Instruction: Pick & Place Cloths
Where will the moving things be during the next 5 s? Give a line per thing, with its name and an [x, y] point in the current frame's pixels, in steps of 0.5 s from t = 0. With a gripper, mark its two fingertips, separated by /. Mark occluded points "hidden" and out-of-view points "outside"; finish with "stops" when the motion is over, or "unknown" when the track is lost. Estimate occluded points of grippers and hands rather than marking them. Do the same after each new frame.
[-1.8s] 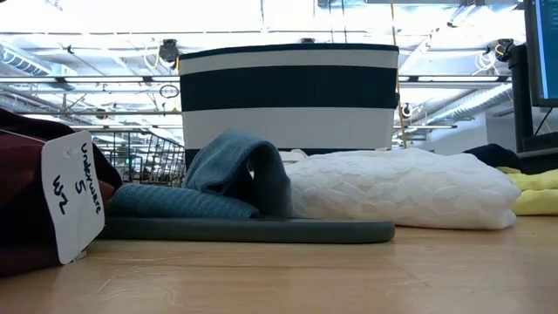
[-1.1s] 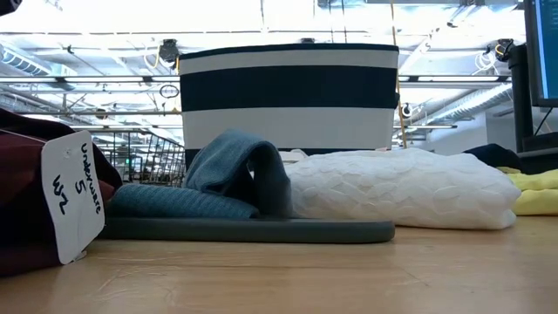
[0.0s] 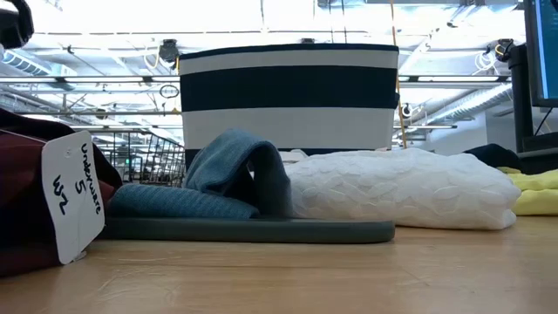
blue sock: [213, 181] [213, 181] [213, 181] [212, 182] [212, 183] [212, 183] [206, 187] [206, 175] [206, 91] [224, 25] [242, 15]
robot's right gripper: outside [234, 25]/[255, 51] [237, 76]/[260, 97] [241, 109]/[265, 128] [236, 129]/[258, 148] [229, 126]/[252, 145] [231, 148]/[247, 160] [237, 120]/[238, 121] outside outside outside

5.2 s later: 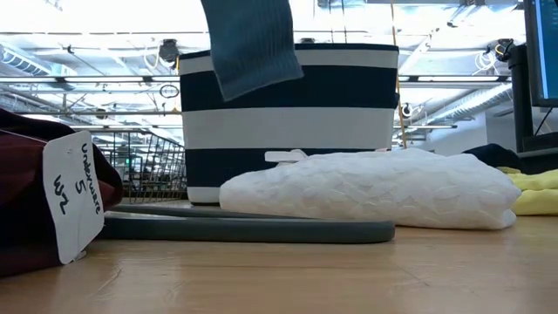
blue sock: [249, 16] [250, 7] [307, 10] [296, 14] hidden hidden hidden hidden hidden hidden hidden

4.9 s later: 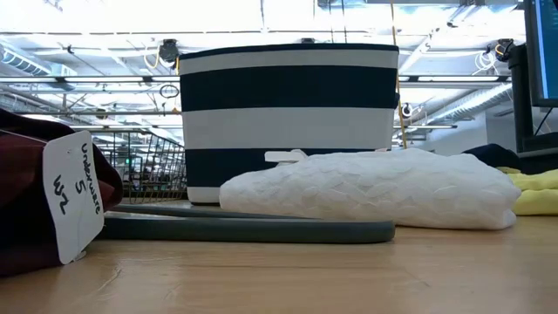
maroon underwear with tag: [39, 192] [39, 192] [39, 192] [39, 192] [39, 192] [39, 192] [39, 192] [39, 192] [39, 192] [35, 200] [32, 208]
robot's left gripper: outside outside outside outside outside outside outside [67, 29]/outside [63, 90]/[64, 24] [71, 145]/[102, 130] [15, 206]/[40, 221]

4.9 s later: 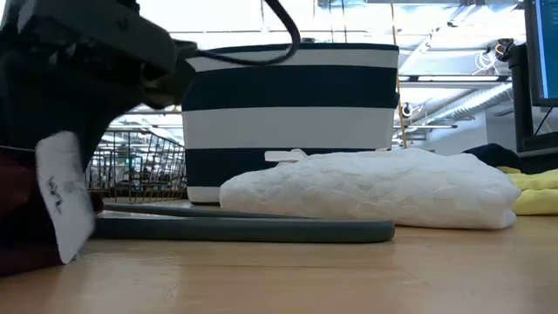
maroon underwear with tag: [32, 208] [31, 214] [60, 145] [169, 20] hidden hidden [165, 1] [158, 6] [145, 22] [131, 71] [118, 125]
robot's left gripper: [18, 203]/[45, 218] [36, 205]/[40, 207] [88, 80]/[88, 80] outside outside outside outside outside outside [137, 64]/[137, 64] [145, 110]/[145, 110]

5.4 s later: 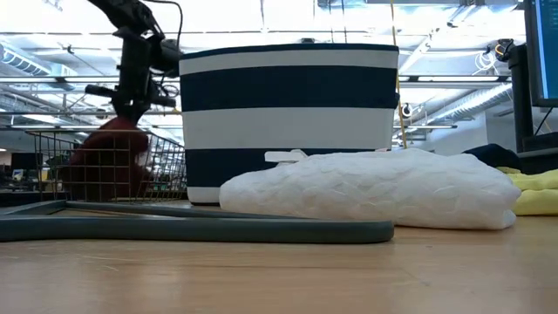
maroon underwear with tag: [108, 164] [107, 176] [113, 184] stops
robot's left gripper: [127, 134]/[127, 134] [122, 137]/[129, 138] [122, 124]/[139, 124] [144, 75]/[153, 71] [177, 35]/[180, 29] stops
robot's right gripper: outside outside outside [416, 12]/[414, 19] [431, 46]/[431, 46] [473, 90]/[473, 91] [480, 102]/[478, 102] [492, 107]/[505, 106] [485, 111]/[513, 109] [474, 142]/[507, 141] [457, 166]/[488, 168]

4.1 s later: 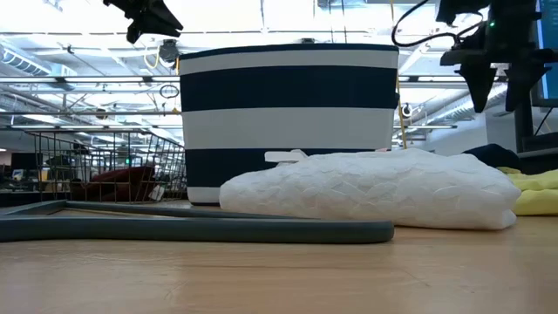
dark navy cloth: [480, 169] [479, 172] [478, 175] [474, 174] [461, 154] [447, 126] [429, 64] [410, 12] hidden hidden hidden
robot's left gripper: [179, 34]/[181, 28] [179, 34]/[181, 28] [179, 34]/[181, 28] [179, 34]/[181, 28] [179, 34]/[181, 28] [181, 28]/[183, 21] [187, 16]/[188, 7] outside outside outside outside
robot's right gripper: [483, 112]/[513, 110] [475, 149]/[509, 148] [456, 168]/[484, 171] [477, 177]/[479, 177] [464, 150]/[465, 150] [434, 83]/[434, 83] [421, 14]/[421, 14] outside outside outside outside

